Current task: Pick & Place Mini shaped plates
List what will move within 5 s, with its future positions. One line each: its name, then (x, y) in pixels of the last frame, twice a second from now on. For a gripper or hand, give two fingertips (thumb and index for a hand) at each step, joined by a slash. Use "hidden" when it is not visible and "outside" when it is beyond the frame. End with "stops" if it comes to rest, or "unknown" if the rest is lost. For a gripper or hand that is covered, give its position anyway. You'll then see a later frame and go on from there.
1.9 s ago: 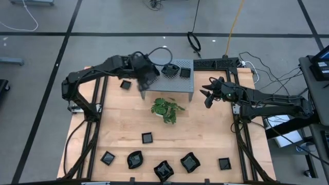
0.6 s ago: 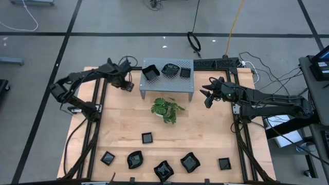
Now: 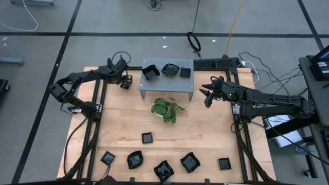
small black square plate: (125, 85) (125, 85) (125, 85) (126, 83) (133, 87) (151, 98) (172, 109) (186, 118) (188, 124) (186, 127) (184, 128)
robot's left gripper: (119, 81)/(124, 81) (119, 83)/(123, 84) (122, 86)/(125, 87) (123, 87)/(123, 87) (127, 84)/(127, 84) (146, 96)/(146, 96) (170, 115)/(170, 115) (184, 115)/(185, 115) (185, 120)/(186, 120) (184, 124)/(184, 124) (183, 123)/(184, 125)
robot's right gripper: (199, 89)/(202, 86) (199, 89)/(202, 86) (199, 89)/(202, 86) (199, 89)/(202, 86) (199, 89)/(202, 86) (199, 89)/(202, 86) (199, 89)/(201, 86) (198, 87)/(200, 84) (198, 87)/(200, 85) (195, 92)/(197, 89) (193, 98)/(195, 95)

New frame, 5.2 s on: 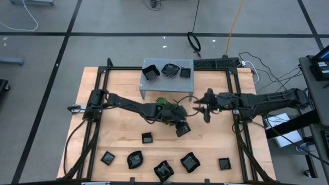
small black square plate: (184, 128) (184, 128) (184, 128) (184, 128) (185, 127) (190, 114) (193, 86) (188, 79) (185, 73) stops
robot's left gripper: (186, 119)/(187, 124) (178, 103)/(180, 109) (168, 91)/(169, 98) (165, 92)/(167, 98) (165, 93)/(167, 99) (164, 94)/(165, 100) (164, 83)/(167, 89) (157, 58)/(161, 64) (143, 41)/(148, 46) (139, 38)/(145, 43) (138, 36)/(143, 41)
robot's right gripper: (193, 108)/(194, 103) (193, 127)/(192, 122) (188, 133)/(186, 128) (185, 135)/(183, 131) (184, 132)/(184, 132) (188, 118)/(188, 118) (191, 87)/(191, 87) (185, 74)/(185, 74) (181, 76)/(181, 76) (182, 74)/(182, 74) (183, 73)/(183, 73)

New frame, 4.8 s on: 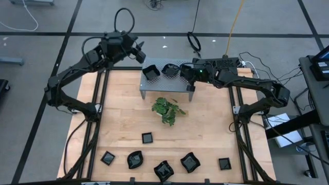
small black square plate: (225, 164) (225, 164) (225, 164) (225, 164) (225, 164) (225, 164) (225, 164) (225, 164) (225, 164) (226, 162) (214, 142)
robot's left gripper: (138, 37)/(144, 41) (138, 37)/(143, 41) (138, 37)/(143, 41) (138, 37)/(143, 42) (138, 37)/(143, 41) (139, 38)/(144, 42) (143, 49)/(148, 53) (145, 57)/(149, 62) stops
robot's right gripper: (183, 73)/(183, 73) (183, 72)/(183, 72) (183, 72)/(183, 72) (182, 73)/(182, 73) (181, 74)/(183, 70) (200, 101)/(201, 97) (223, 149)/(222, 146) (224, 160)/(222, 157) (222, 162)/(220, 159) (221, 161)/(221, 161) (213, 140)/(213, 140)

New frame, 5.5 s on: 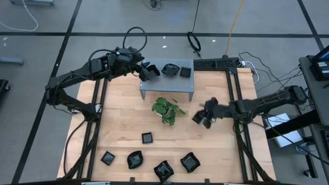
small black square plate: (198, 118) (192, 95) (189, 71) (187, 70) stops
robot's left gripper: (145, 57)/(150, 62) (146, 57)/(150, 61) (148, 51)/(153, 56) (147, 48)/(152, 53) (146, 47)/(151, 51) (146, 47)/(151, 51) (146, 48)/(151, 53) (153, 59)/(157, 64) (137, 116)/(140, 119) (130, 142)/(133, 146) (130, 145)/(132, 149)
robot's right gripper: (198, 113)/(198, 113) (193, 90)/(193, 90) (193, 67)/(193, 67) (190, 66)/(190, 66) (189, 67)/(189, 67) (189, 67)/(190, 67) (190, 64)/(194, 63) (196, 61)/(199, 59) (196, 66)/(199, 63) (196, 70)/(198, 67) (196, 71)/(199, 68)

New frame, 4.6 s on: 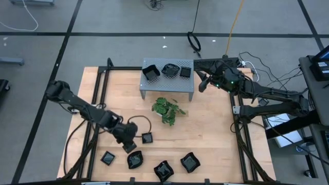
black leaf-shaped plate: (135, 160) (135, 160) (135, 160) (137, 162) (151, 137) (164, 98) (170, 75) (171, 68) stops
human hand: outside outside outside outside outside outside outside (148, 183)/(150, 177) (151, 181)/(155, 176) (153, 181)/(156, 176) (156, 181)/(156, 175)
robot's left gripper: (129, 145)/(132, 149) (131, 146)/(133, 150) (134, 153)/(136, 157) (135, 156)/(135, 156) (149, 133)/(149, 133) (160, 90)/(160, 90) (169, 67)/(169, 67) (168, 59)/(168, 59) (170, 63)/(170, 63) stops

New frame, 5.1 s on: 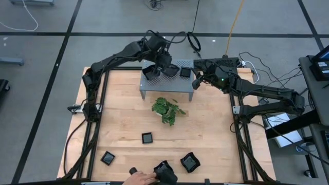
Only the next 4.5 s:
black wavy-edged plate: (190, 162) (190, 162) (190, 162) (190, 162) (190, 162) (190, 162) (190, 162) (190, 162) (189, 159) (183, 154)
robot's left gripper: (170, 60)/(169, 63) (173, 65)/(173, 69) (170, 72)/(172, 76) (158, 89)/(159, 93) (137, 123)/(137, 128) (145, 138)/(146, 142) (159, 139)/(161, 142) (164, 137)/(166, 139) stops
robot's right gripper: (191, 67)/(194, 65) (192, 74)/(194, 71) (194, 103)/(194, 99) (188, 123)/(188, 119) (187, 127)/(187, 123) (200, 146)/(197, 143) (195, 157)/(191, 155) (190, 160)/(187, 157) (186, 156)/(184, 153) (185, 153)/(184, 153)

